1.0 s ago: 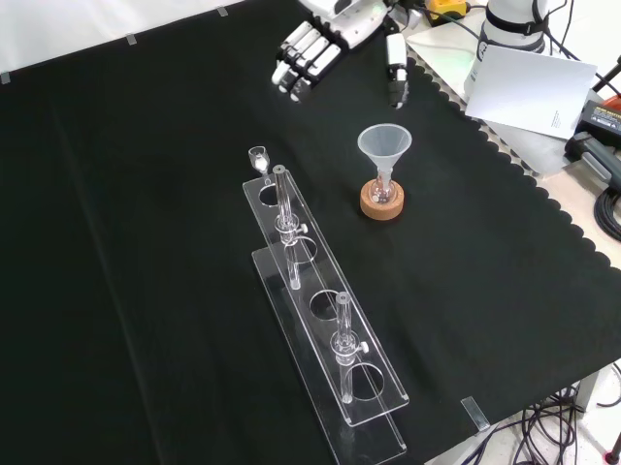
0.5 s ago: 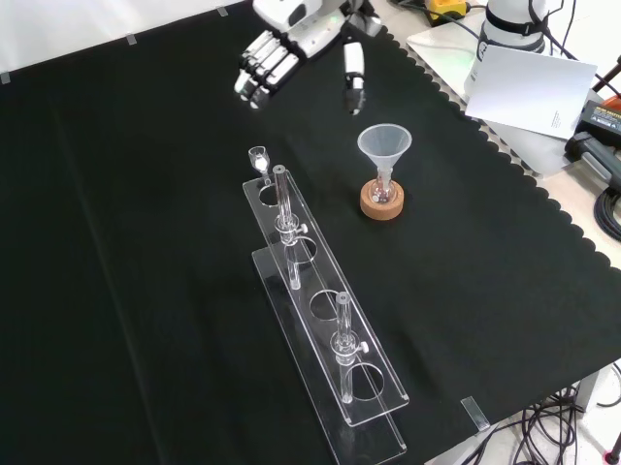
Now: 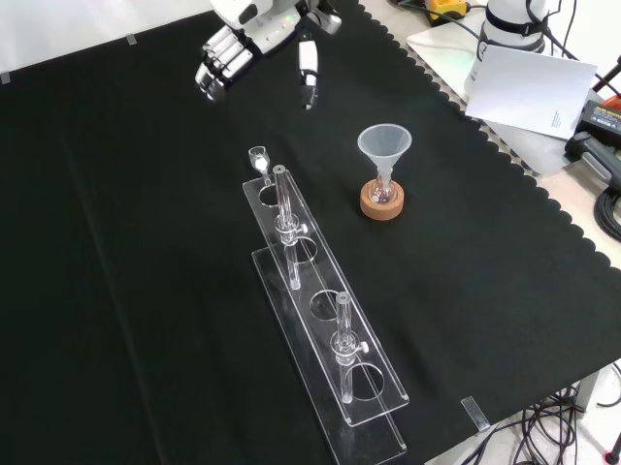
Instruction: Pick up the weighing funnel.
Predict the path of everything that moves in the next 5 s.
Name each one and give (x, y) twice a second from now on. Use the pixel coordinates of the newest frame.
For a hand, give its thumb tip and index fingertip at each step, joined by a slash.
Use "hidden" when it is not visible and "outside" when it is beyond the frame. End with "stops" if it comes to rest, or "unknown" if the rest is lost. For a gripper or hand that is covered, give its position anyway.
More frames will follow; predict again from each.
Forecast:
white five-fingered robot hand: (309, 107)/(213, 98) (286, 108)/(194, 99) (277, 127)/(193, 116) (273, 132)/(207, 121) (278, 144)/(213, 139) (292, 158)/(229, 157) (291, 165)/(231, 165) (293, 168)/(235, 169) (293, 168)/(237, 171) (290, 166)/(239, 169) (287, 166)/(240, 170)

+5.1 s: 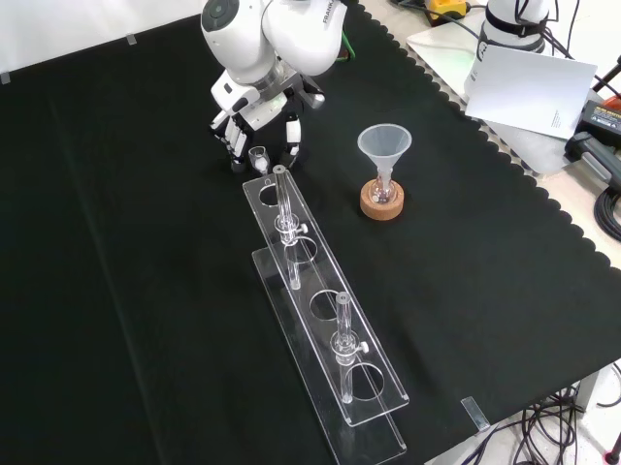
small glass weighing funnel: (261, 163) (261, 162) (262, 162) (262, 162) (262, 161) (262, 159) (259, 158) (257, 158) (254, 146) (255, 126) (259, 113)
white five-fingered robot hand: (286, 167)/(240, 171) (283, 166)/(242, 169) (280, 165)/(245, 168) (277, 165)/(247, 168) (276, 164)/(247, 167) (273, 162)/(247, 163) (270, 161)/(246, 159) (269, 163)/(244, 160) (267, 153)/(241, 145) (271, 133)/(241, 125) (277, 121)/(244, 112)

